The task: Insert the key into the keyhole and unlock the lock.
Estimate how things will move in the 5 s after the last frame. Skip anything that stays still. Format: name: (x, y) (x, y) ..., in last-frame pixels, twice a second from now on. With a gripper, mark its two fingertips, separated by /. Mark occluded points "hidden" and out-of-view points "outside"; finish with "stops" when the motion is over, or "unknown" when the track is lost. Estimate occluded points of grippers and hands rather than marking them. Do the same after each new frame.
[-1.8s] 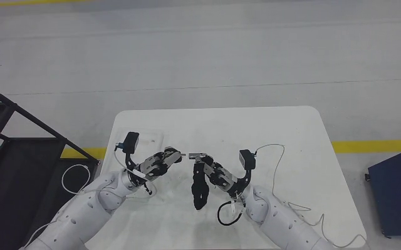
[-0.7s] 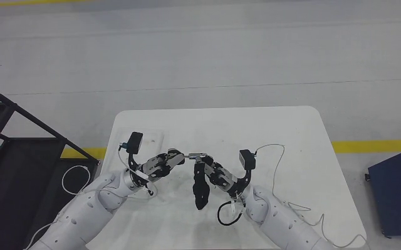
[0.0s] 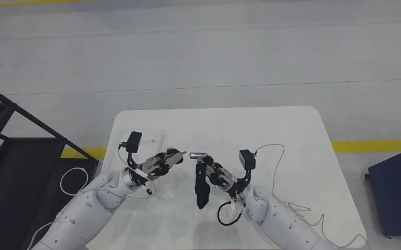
left gripper: (182, 154)/(180, 156) (179, 160)/(176, 159) (182, 154)/(180, 154) (184, 155)/(181, 154) (185, 157)/(182, 155) (185, 156)/(182, 154) (185, 155)/(183, 153) (186, 156)/(184, 154) (188, 157)/(186, 155) (191, 161)/(187, 150) (189, 167)/(184, 145)

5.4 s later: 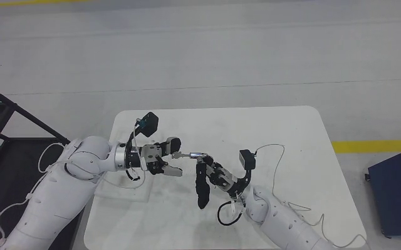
silver key: (181, 155) (181, 155) (181, 155) (181, 155) (181, 156) (181, 156) (180, 160) (181, 165) (183, 167) stops
black fabric-covered chain lock: (202, 181) (202, 181) (202, 181) (202, 181) (202, 181) (202, 181) (195, 188) (195, 192) (196, 192) (198, 193) (200, 194)
left gripper: (182, 173)/(178, 141) (181, 169)/(177, 143) (179, 165)/(175, 144) (179, 160)/(175, 149) (180, 156)/(176, 154) (182, 157)/(178, 155) (181, 159)/(177, 157) (182, 164)/(179, 162) (185, 167)/(182, 163) (186, 168)/(183, 165) (187, 168)/(186, 165)
right gripper: (198, 158)/(204, 157) (198, 158)/(204, 157) (198, 158)/(204, 157) (198, 158)/(204, 157) (198, 158)/(205, 157) (198, 159)/(204, 158) (195, 167)/(198, 169) (193, 172)/(192, 175) stops

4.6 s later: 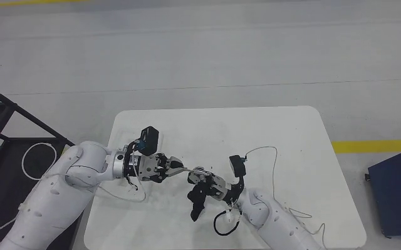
silver key: (184, 169) (185, 167) (186, 167) (187, 169) (191, 168) (192, 169) (193, 168) (194, 155) (201, 128) (205, 95) (200, 87)
black fabric-covered chain lock: (199, 194) (200, 194) (203, 194) (205, 192) (208, 192) (206, 203) (205, 213) (205, 207) (211, 194) (220, 174) (221, 157)
left gripper: (187, 169)/(184, 166) (187, 168)/(187, 165) (187, 167)/(187, 165) (186, 170)/(188, 168) (185, 170)/(186, 164) (181, 175)/(179, 150) (176, 178)/(170, 136) (165, 175)/(156, 133) (160, 175)/(150, 133) stops
right gripper: (192, 173)/(190, 177) (192, 172)/(190, 176) (193, 172)/(191, 176) (194, 172)/(192, 176) (197, 171)/(195, 176) (198, 168)/(197, 172) (199, 164)/(198, 168) (200, 150)/(199, 155) (205, 129)/(204, 134) (210, 99)/(209, 105) (206, 91)/(205, 97)

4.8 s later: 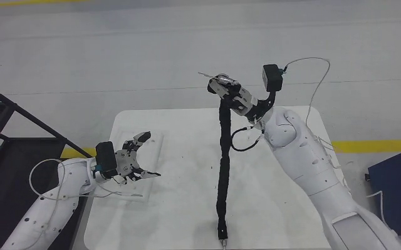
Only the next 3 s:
silver key: (206, 75) (193, 106) (180, 137) (189, 159) (208, 176) (221, 187) (221, 187)
black fabric-covered chain lock: (224, 159) (217, 152) (210, 146) (214, 156) (217, 163) (219, 167) (219, 167)
right gripper: (211, 80)/(210, 86) (199, 109)/(198, 113) (187, 138)/(187, 141) (195, 161)/(196, 164) (204, 172)/(217, 164) (212, 172)/(235, 152) (217, 162)/(241, 137)

